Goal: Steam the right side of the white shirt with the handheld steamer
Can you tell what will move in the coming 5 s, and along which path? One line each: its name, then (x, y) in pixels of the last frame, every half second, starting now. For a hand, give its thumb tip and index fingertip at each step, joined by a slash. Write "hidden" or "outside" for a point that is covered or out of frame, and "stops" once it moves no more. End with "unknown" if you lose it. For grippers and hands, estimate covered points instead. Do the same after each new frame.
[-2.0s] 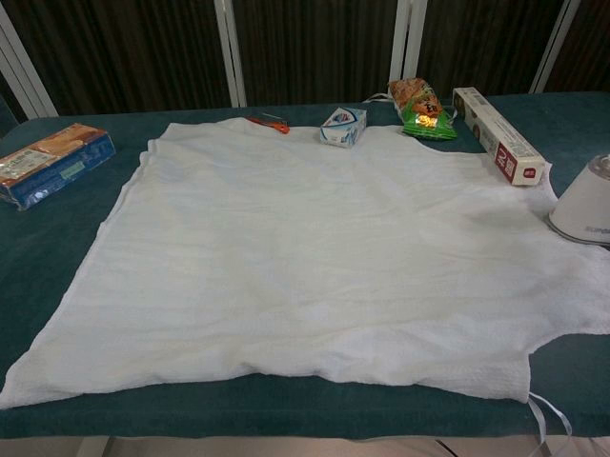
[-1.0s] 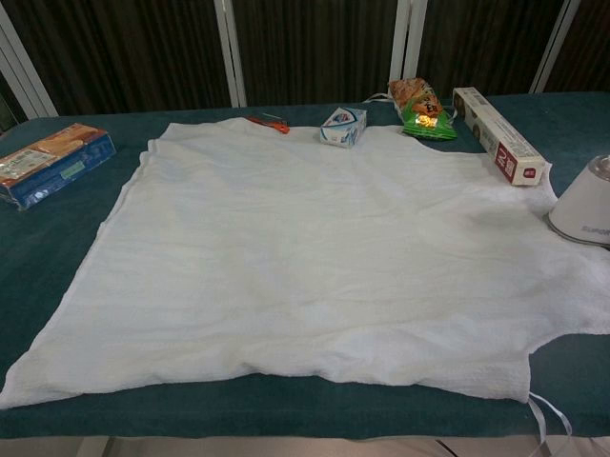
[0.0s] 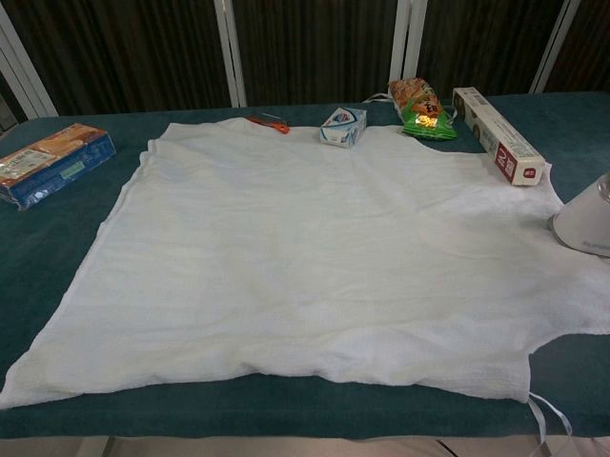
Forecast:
white handheld steamer: (587, 219) (589, 220) (590, 225) (585, 208) (578, 159) (511, 152) (463, 170) (439, 201) (421, 260) (437, 238) (461, 214)
right robot hand: outside outside outside outside outside (508, 162)/(484, 127) (494, 175)/(467, 142) (471, 205)/(438, 171) (462, 262)/(417, 223) (472, 245)/(434, 206) (493, 223)/(458, 185)

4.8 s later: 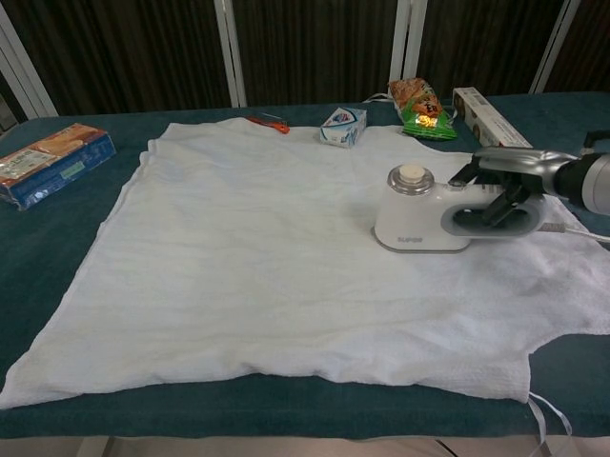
white handheld steamer: (455, 210) (470, 219) (487, 239) (507, 246) (531, 205) (563, 193) (586, 207) (595, 216) (600, 218) (602, 221) (602, 225)
right robot hand: (486, 220)/(452, 183) (504, 228)/(467, 189) (527, 248)/(481, 207) (554, 256)/(503, 213) (585, 215)/(547, 177) outside outside outside outside outside outside

